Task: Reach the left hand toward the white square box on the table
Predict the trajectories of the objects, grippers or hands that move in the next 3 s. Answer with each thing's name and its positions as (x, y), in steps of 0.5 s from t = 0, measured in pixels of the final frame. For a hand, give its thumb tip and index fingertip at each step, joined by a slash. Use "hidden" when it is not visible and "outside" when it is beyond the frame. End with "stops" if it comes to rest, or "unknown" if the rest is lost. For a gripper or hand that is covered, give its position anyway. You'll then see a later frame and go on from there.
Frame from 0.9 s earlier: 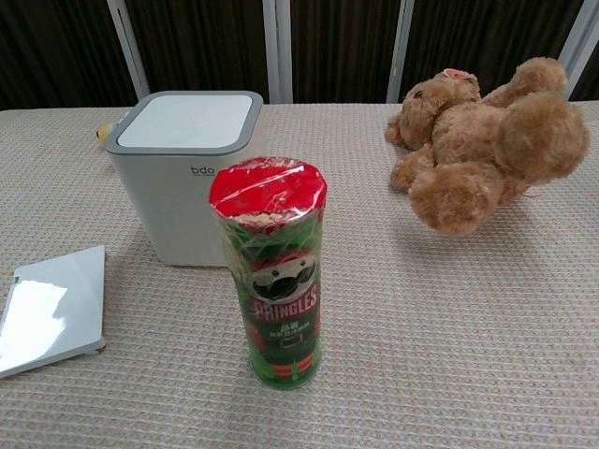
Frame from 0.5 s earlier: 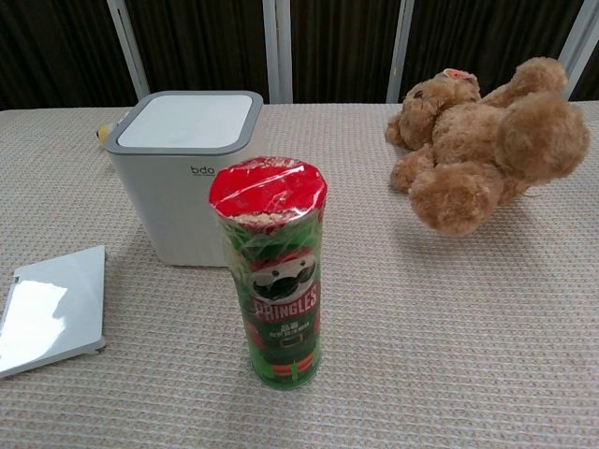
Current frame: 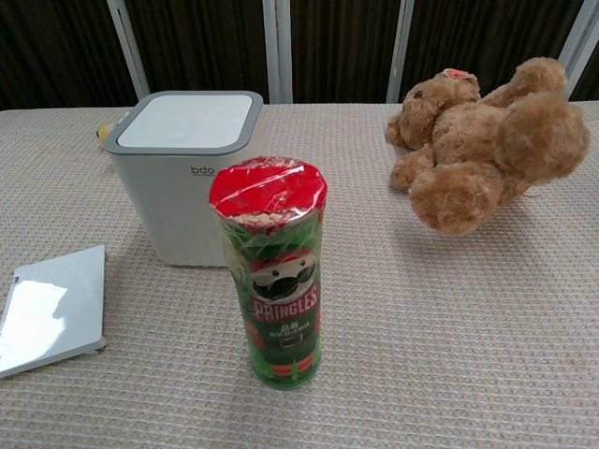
left robot hand: outside outside (0, 131)/(38, 76) (74, 144)/(144, 99) (116, 175)/(187, 138) (111, 176)/(181, 138) (108, 177)/(178, 138)

